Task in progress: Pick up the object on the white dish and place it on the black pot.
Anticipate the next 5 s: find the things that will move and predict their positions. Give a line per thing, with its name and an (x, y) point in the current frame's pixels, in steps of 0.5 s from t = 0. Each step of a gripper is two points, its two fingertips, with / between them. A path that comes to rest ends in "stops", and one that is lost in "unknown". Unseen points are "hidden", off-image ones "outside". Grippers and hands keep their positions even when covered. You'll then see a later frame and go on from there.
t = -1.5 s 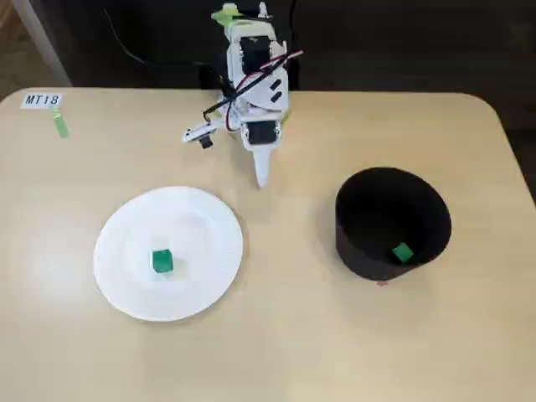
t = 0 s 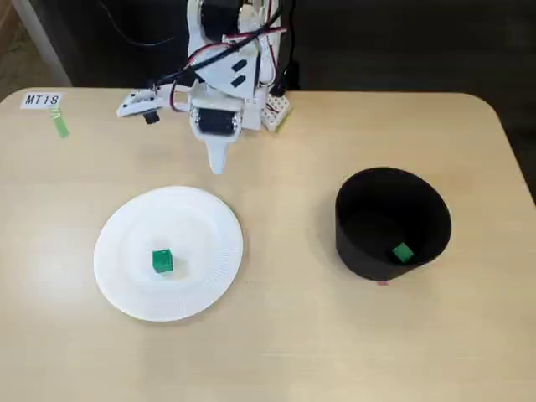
green cube: (162, 260) (162, 260) (162, 260) (162, 260) (162, 259) (161, 256) (160, 253) (227, 222) (340, 171) (358, 190) (377, 209)
gripper: (215, 173)/(215, 173) (184, 198)/(184, 198) (162, 224)/(162, 224) (164, 235)/(162, 260) (160, 240)/(158, 275) (164, 242)/(163, 278) (164, 247)/(163, 258) (160, 236)/(158, 247) (336, 168)/(346, 171) (380, 198)/(391, 202) (383, 215)/(394, 220)

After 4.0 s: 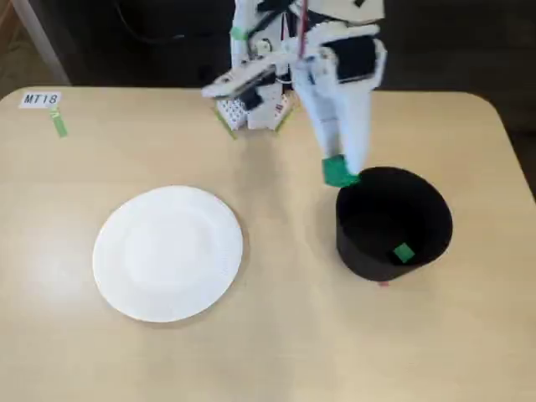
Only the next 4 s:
green cube: (340, 171) (358, 190) (377, 209) (395, 229) stops
gripper: (336, 168)/(346, 171) (380, 198)/(391, 202) (383, 215)/(394, 220) (388, 210)/(417, 222) (322, 169)/(322, 169) (270, 151)/(270, 151) (271, 173)/(271, 173) (269, 184)/(269, 184) (273, 183)/(273, 183)

